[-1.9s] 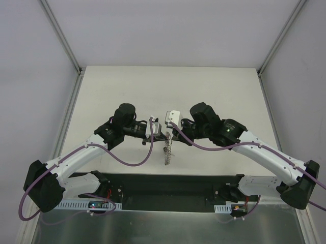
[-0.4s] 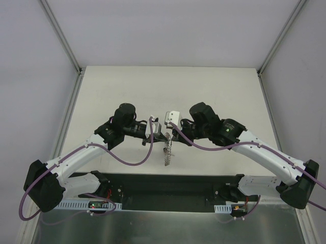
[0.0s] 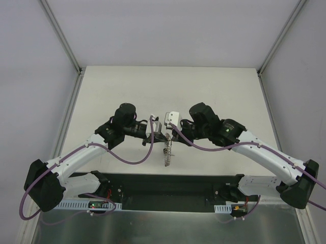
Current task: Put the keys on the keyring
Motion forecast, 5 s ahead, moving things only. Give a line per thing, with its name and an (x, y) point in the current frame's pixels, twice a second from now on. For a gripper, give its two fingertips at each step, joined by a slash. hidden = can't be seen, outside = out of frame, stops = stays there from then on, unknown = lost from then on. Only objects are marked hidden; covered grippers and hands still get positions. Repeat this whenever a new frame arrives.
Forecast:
key with black tag: (165, 151) (165, 151) (165, 150) (166, 150) (166, 148) (166, 146) (168, 147) (171, 149) stops
robot's left gripper: (169, 140)/(168, 140) (169, 140)/(169, 140) (169, 139)/(169, 139) (170, 139)/(170, 139) (171, 133)/(171, 133) (169, 130)/(169, 130) (167, 126)/(168, 128) (165, 132)/(167, 140) (171, 131)/(170, 139) (171, 136)/(171, 140) (173, 136)/(172, 141)

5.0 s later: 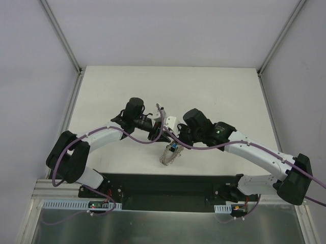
metal disc with keyrings: (171, 152) (172, 151) (171, 152) (170, 154) (170, 157) (170, 157) (167, 153) (165, 149) (165, 147) stops
key with blue tag: (174, 145) (177, 148) (177, 151) (176, 149) (175, 151) (174, 150) (170, 146) (167, 143) (164, 142) (161, 140) (161, 140)
key with black tag: (172, 149) (172, 150) (173, 151) (173, 152) (173, 155) (172, 155) (168, 151) (165, 148) (161, 146) stops
robot's left gripper: (173, 136)/(172, 141) (175, 135)/(174, 141) (176, 139)/(175, 146) (171, 140)/(172, 145) (172, 143)/(172, 143) (170, 141)/(170, 141) (168, 135)/(168, 136) (167, 134)/(167, 134) stops
robot's right gripper: (176, 142)/(176, 142) (178, 142)/(178, 142) (176, 144)/(176, 144) (173, 143)/(173, 143) (173, 143)/(173, 143) (173, 142)/(173, 142) (172, 142)/(172, 142) (172, 139)/(172, 139) (172, 142)/(174, 137) (172, 139)/(175, 133) (170, 139)/(172, 135)

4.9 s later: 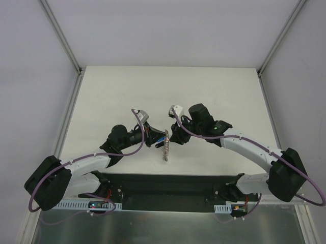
key with blue tag: (161, 140) (159, 140) (159, 141) (158, 142) (158, 144) (156, 145) (154, 146) (153, 146) (153, 143) (157, 143) (160, 143)
key with black tag: (159, 145) (159, 145) (159, 145) (158, 146) (158, 147) (157, 149) (157, 151) (156, 151) (156, 149) (157, 148) (159, 148)
robot's left gripper: (165, 132)/(165, 133) (165, 133)/(165, 133) (163, 133)/(164, 134) (164, 130)/(167, 135) (167, 137)/(168, 140) (167, 139)/(167, 139) (165, 136)/(165, 137) (162, 134)/(163, 134) (162, 129)/(162, 129) (158, 126)/(162, 131) (168, 133)/(169, 141)
robot's right gripper: (170, 139)/(172, 135) (168, 138)/(169, 135) (168, 136)/(168, 136) (169, 139)/(169, 139) (169, 139)/(169, 139) (169, 140)/(169, 140) (168, 139)/(168, 138) (167, 138)/(167, 138) (166, 134)/(166, 134) (170, 137)/(170, 136) (172, 139)/(172, 139)

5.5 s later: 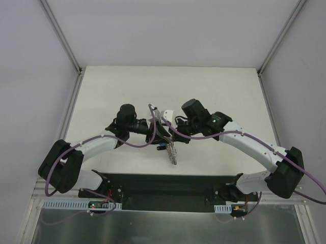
key with blue tag: (162, 144) (163, 144) (163, 143) (163, 143) (160, 142) (163, 144) (170, 146) stops
robot's left gripper: (170, 135)/(170, 141) (171, 136)/(171, 141) (172, 138)/(172, 139) (170, 134)/(171, 134) (168, 131)/(168, 131) (166, 132)/(168, 139) (172, 132)/(171, 142) (173, 137)/(172, 144) (174, 139)/(173, 141) (173, 140)/(173, 140) (172, 137)/(171, 143)

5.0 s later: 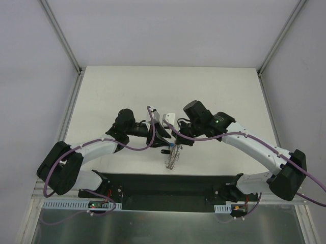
metal disc with keyrings: (173, 155) (173, 154) (172, 152) (171, 152) (170, 153) (170, 154) (170, 152) (169, 148) (168, 144) (164, 135) (159, 125)
key with blue tag: (172, 145) (171, 144) (171, 144) (171, 144) (171, 144) (170, 145) (170, 143) (169, 139) (168, 136) (161, 131) (154, 126)
key with black tag: (165, 151) (165, 151) (164, 151) (164, 151) (165, 151) (166, 151) (164, 151) (161, 151) (159, 150) (159, 141) (158, 131)
robot's left gripper: (172, 137)/(171, 143) (172, 135)/(171, 145) (174, 137)/(173, 145) (175, 138)/(173, 143) (175, 141)/(175, 142) (175, 141)/(174, 142) (174, 139)/(174, 139) (171, 135)/(172, 135) (170, 131)/(171, 131) (165, 107)/(166, 107) (154, 102)/(155, 103)
robot's right gripper: (176, 143)/(176, 143) (173, 140)/(173, 140) (173, 140)/(173, 140) (173, 139)/(173, 139) (173, 138)/(173, 138) (174, 139)/(174, 139) (177, 138)/(177, 138) (180, 143)/(180, 143) (176, 137)/(179, 132) (181, 128)/(191, 122) (201, 116)/(219, 117)

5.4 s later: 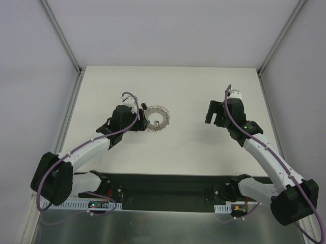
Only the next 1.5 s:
robot's left gripper: (138, 121)/(148, 122) (99, 118)/(118, 115) (72, 112)/(95, 107) (64, 112)/(88, 106)
robot's right gripper: (207, 116)/(225, 118) (226, 110)/(244, 117) (242, 102)/(261, 110) (247, 101)/(267, 109)

